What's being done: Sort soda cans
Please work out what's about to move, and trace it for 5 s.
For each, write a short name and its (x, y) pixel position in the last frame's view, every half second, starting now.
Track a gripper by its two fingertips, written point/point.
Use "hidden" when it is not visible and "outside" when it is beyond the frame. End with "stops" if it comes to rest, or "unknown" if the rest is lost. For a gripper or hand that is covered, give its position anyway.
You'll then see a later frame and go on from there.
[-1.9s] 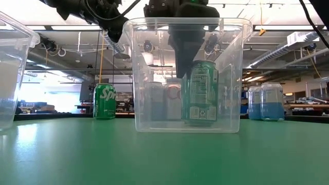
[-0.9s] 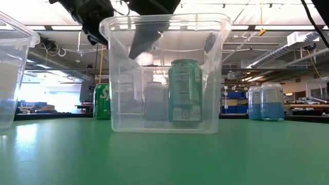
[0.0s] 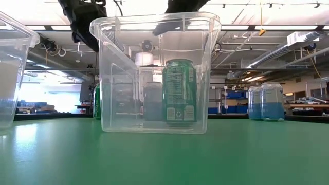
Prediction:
clear plastic bin: (155, 73) (155, 73) (155, 73) (155, 73) (155, 73) (155, 73) (155, 73) (155, 73) (152, 74) (147, 74) (145, 75)
green Sprite can: (104, 101) (104, 101) (104, 101) (104, 101) (106, 95) (116, 65) (129, 41) (143, 39) (149, 64) (154, 81) (154, 81)
robot's left gripper: (98, 52)/(98, 51) (102, 68)/(107, 65) (98, 80)/(105, 80) (102, 86)/(110, 86) (101, 95)/(108, 96) (107, 73)/(112, 72) (128, 32)/(130, 25) (141, 37)/(140, 28) (150, 62)/(150, 58) (154, 74)/(153, 72) (154, 74)/(153, 72)
robot's right gripper: (156, 32)/(156, 32) (163, 7)/(163, 7) (164, 7)/(164, 7) (164, 7)/(164, 7) (164, 7)/(164, 7) (165, 7)/(165, 7) (188, 1)/(188, 1) (192, 1)/(192, 1) (194, 15)/(194, 15) (196, 16)/(196, 16) outside

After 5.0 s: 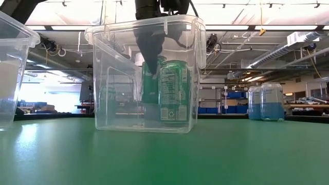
green Sprite can: (174, 94) (174, 94) (172, 94) (167, 94) stops
green Sprite can: (154, 81) (155, 82) (151, 100) (149, 97) (151, 91) (151, 98) stops
robot's left gripper: (154, 74)/(153, 72) (155, 76)/(156, 74) (150, 90)/(150, 90) (150, 80)/(149, 81) (150, 80)/(149, 81) (150, 75)/(148, 79) (142, 66)/(138, 68) (130, 47)/(130, 49) (117, 52)/(117, 52) (107, 71)/(111, 70) (105, 82)/(112, 82)
robot's right gripper: outside outside outside outside outside outside outside outside outside outside (210, 7)/(210, 7)

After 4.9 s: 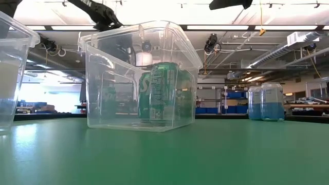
robot's left gripper: (105, 82)/(111, 82) (105, 87)/(112, 85) (103, 89)/(110, 89) (101, 89)/(108, 89) (106, 85)/(111, 86) (110, 79)/(111, 80) (111, 78)/(113, 78) (106, 78)/(113, 79) (106, 80)/(114, 78) (103, 87)/(111, 86) (103, 87)/(112, 86)

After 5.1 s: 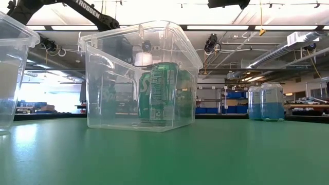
green Sprite can: (107, 102) (107, 102) (108, 102) (116, 104) (131, 111) (131, 110) stops
robot's left gripper: (103, 87)/(112, 86) (98, 92)/(106, 91) (101, 92)/(109, 92) (111, 84)/(116, 84) (120, 73)/(120, 73) (120, 82)/(121, 81) (133, 90)/(133, 90) (135, 92)/(138, 91) (131, 102)/(136, 100) (131, 106)/(135, 105) (128, 108)/(133, 107)

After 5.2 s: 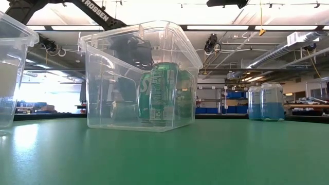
green Sprite can: (128, 110) (119, 110) (117, 111) (116, 111) (109, 110) stops
robot's left gripper: (126, 110)/(131, 109) (119, 102)/(121, 102) (123, 102)/(126, 101) (116, 104)/(119, 104) (108, 103)/(109, 105) (109, 100)/(111, 102) (114, 95)/(115, 93) (115, 100)/(116, 99) (114, 107)/(115, 108) (112, 104)/(113, 104) (110, 100)/(110, 100)

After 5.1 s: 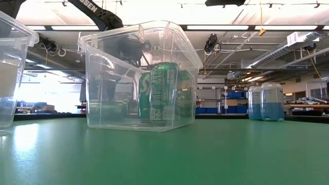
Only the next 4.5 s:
blue and white can: (272, 102) (272, 102) (272, 102) (272, 102) (272, 102) (272, 102) (272, 102) (272, 102) (271, 98) (266, 81)
robot's left gripper: (110, 100)/(111, 100) (112, 107)/(115, 108) (115, 104)/(117, 105) (132, 76)/(133, 75) (135, 31)/(135, 31) (115, 18)/(115, 18) (118, 23)/(118, 23) (118, 29)/(118, 29) (118, 31)/(118, 31) (119, 32)/(119, 32)
robot's right gripper: outside/(207, 3) outside/(206, 2) outside/(205, 2) (197, 8)/(201, 15) (205, 32)/(206, 34) (233, 46)/(235, 46) (244, 63)/(253, 63) (259, 80)/(269, 76) (265, 93)/(274, 90) (258, 81)/(265, 81)

